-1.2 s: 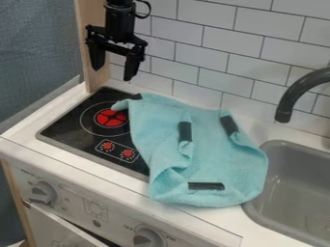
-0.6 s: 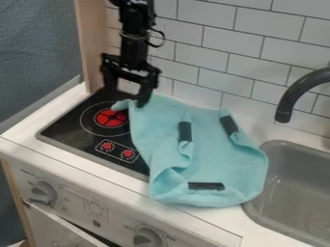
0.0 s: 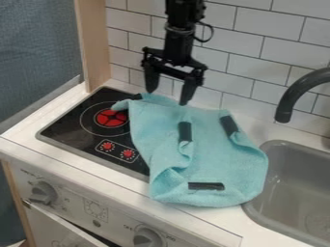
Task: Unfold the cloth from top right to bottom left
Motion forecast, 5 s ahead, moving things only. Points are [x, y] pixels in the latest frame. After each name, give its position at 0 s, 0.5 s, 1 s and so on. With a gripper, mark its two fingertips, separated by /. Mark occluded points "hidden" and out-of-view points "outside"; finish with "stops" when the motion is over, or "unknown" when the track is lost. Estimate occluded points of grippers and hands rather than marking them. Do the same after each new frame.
light blue cloth: [195, 151] [195, 151] [196, 151] [196, 151] [196, 151] [192, 150] [189, 150] [183, 149] [171, 149] [165, 149] [158, 150]
black robot gripper: [150, 93]/[182, 105] [165, 111]/[197, 125] [165, 122]/[192, 134] [173, 128]/[187, 135] [170, 127]/[177, 131] [155, 121]/[161, 124] [140, 114]/[146, 117] [119, 111]/[125, 113] [88, 121]/[96, 124] [73, 129]/[88, 136] [58, 137]/[80, 147]

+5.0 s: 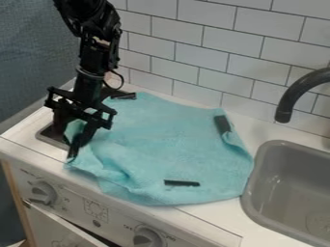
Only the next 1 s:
black robot gripper: [58, 137]/[80, 147] [59, 116]/[91, 126] [65, 94]/[104, 104]

